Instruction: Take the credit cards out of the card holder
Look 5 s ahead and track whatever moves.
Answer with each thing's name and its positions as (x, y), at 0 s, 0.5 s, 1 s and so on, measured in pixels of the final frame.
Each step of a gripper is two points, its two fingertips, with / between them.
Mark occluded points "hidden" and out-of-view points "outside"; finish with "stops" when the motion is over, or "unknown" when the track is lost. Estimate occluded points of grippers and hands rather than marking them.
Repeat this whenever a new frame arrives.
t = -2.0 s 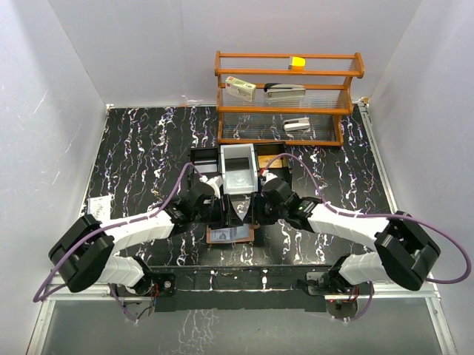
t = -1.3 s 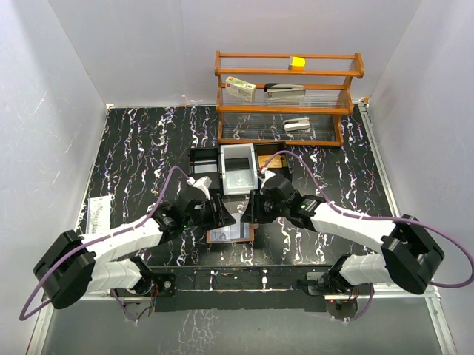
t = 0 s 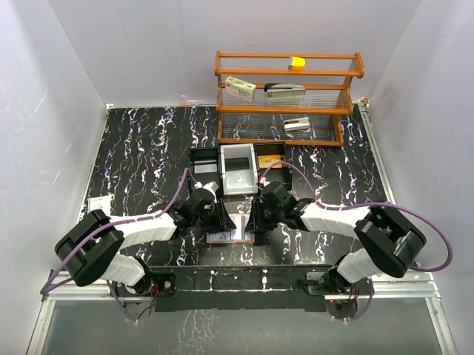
robot's right gripper: (247, 229)/(250, 229) (246, 229)/(249, 229) (247, 229)/(249, 229) (247, 228)/(250, 228) (245, 221)/(248, 221) (240, 221)/(243, 221) (241, 226)/(243, 226) stops

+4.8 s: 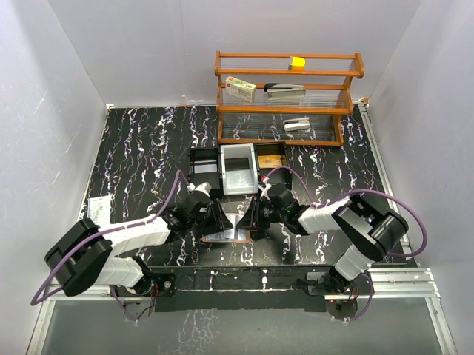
white card with black stripe: (231, 227) (231, 227) (231, 227) (232, 227) (232, 226) (232, 226) (231, 226) (231, 225) (228, 224) (223, 223) (218, 221)
robot's left gripper: (225, 227)/(233, 225) (229, 230)/(232, 229) (228, 230)/(228, 230) (229, 229)/(229, 229) (230, 227)/(230, 227) (229, 227)/(229, 227) (229, 227)/(229, 227) (233, 226)/(234, 226) (231, 223)/(231, 223) (227, 220)/(227, 220) (215, 219)/(215, 219)
robot's right gripper: (239, 227)/(240, 227) (239, 227)/(240, 227) (239, 226)/(241, 227) (240, 227)/(242, 227) (241, 226)/(243, 227) (242, 226)/(245, 226) (237, 225)/(241, 226) (239, 227)/(241, 227) (239, 226)/(241, 227) (240, 223)/(242, 223) (229, 220)/(231, 220)

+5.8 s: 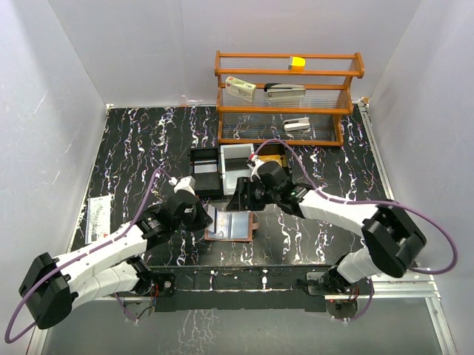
white card with black stripe: (210, 219) (213, 213) (215, 209) (218, 205) (222, 203) (225, 200) (226, 199) (226, 198) stops
robot's left gripper: (214, 218)/(214, 218) (216, 213)/(216, 213) (214, 209)/(214, 209) (220, 204)/(220, 204) (223, 201)/(223, 201) stops
robot's right gripper: (228, 208)/(238, 207) (236, 208)/(246, 208) (236, 203)/(248, 202) (232, 202)/(242, 201) (232, 201)/(239, 199) (232, 202)/(235, 202) (233, 200)/(235, 201) (233, 201)/(233, 201) (233, 201)/(233, 202) (233, 201)/(233, 201) (229, 199)/(229, 199)

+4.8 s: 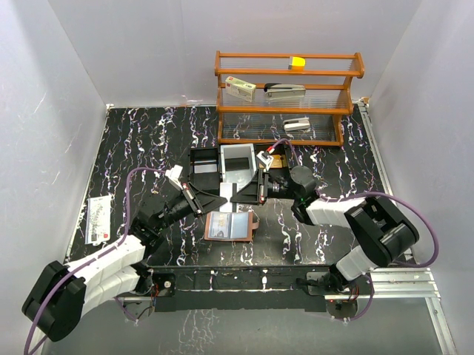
white card with black stripe: (228, 197) (225, 189) (222, 163) hidden hidden hidden hidden hidden hidden (207, 166) (207, 166)
robot's left gripper: (225, 201)/(225, 201) (210, 200)/(221, 195) (179, 217)/(198, 205) (168, 218)/(187, 205) (161, 217)/(181, 204) (159, 215)/(178, 203) (158, 216)/(177, 204) (160, 216)/(179, 204) (164, 216)/(183, 204) (173, 216)/(192, 206) (194, 211)/(213, 204)
robot's right gripper: (230, 199)/(230, 199) (226, 191)/(226, 191) (222, 165)/(222, 165) (203, 165)/(203, 165) (203, 160)/(203, 160) (208, 163)/(208, 163) (209, 166)/(211, 161) (208, 169)/(211, 160) (205, 162)/(214, 149) (233, 179)/(251, 173) (232, 215)/(243, 215)

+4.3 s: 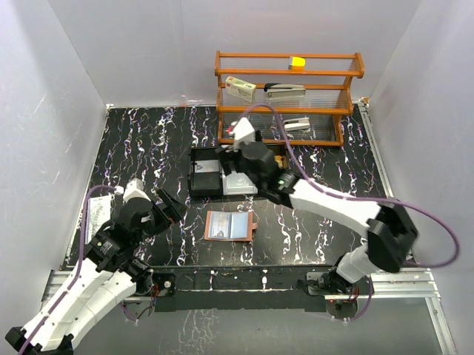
pale printed card: (219, 226) (219, 226) (219, 226) (219, 226) (220, 225) (221, 225) (222, 225) (223, 225) (224, 225) (228, 227) (230, 228)
robot's left gripper: (167, 216)/(186, 205) (186, 213)/(205, 205) (201, 212)/(217, 205) (210, 219)/(218, 215) (215, 224)/(218, 222) (216, 225)/(217, 225) (216, 226)/(216, 226) (216, 226)/(216, 226) (216, 227)/(216, 226) (215, 228)/(216, 228) (225, 219)/(231, 217)
robot's right gripper: (223, 155)/(243, 144) (232, 209)/(247, 207) (229, 220)/(237, 221) (228, 231)/(232, 231) (226, 230)/(230, 231) (228, 229)/(229, 229) (231, 229)/(231, 229) (232, 227)/(233, 228) (230, 228)/(230, 229) (237, 233)/(237, 233) (238, 232)/(238, 232)

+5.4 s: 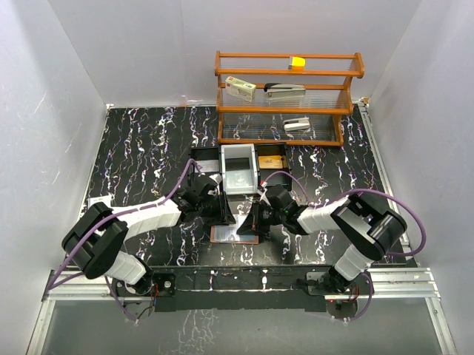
pale printed card: (231, 228) (234, 228) (236, 228) (237, 228) (238, 228) (238, 228) (240, 228) (241, 227) (244, 221) (242, 208) (240, 195)
robot's left gripper: (232, 222)/(237, 221) (229, 223)/(233, 223) (227, 225)/(231, 224) (228, 226)/(231, 225) (231, 227)/(232, 226) (230, 228)/(232, 227) (232, 229)/(233, 229) (232, 229)/(235, 229) (224, 230)/(229, 230) (214, 229)/(225, 228) (191, 228)/(212, 226)
robot's right gripper: (238, 232)/(238, 232) (240, 232)/(240, 232) (242, 232)/(242, 232) (244, 230)/(244, 230) (238, 228)/(241, 229) (241, 227)/(241, 227) (241, 227)/(243, 228) (242, 227)/(242, 227) (246, 224)/(246, 224) (247, 222)/(247, 222) (246, 212)/(246, 212)

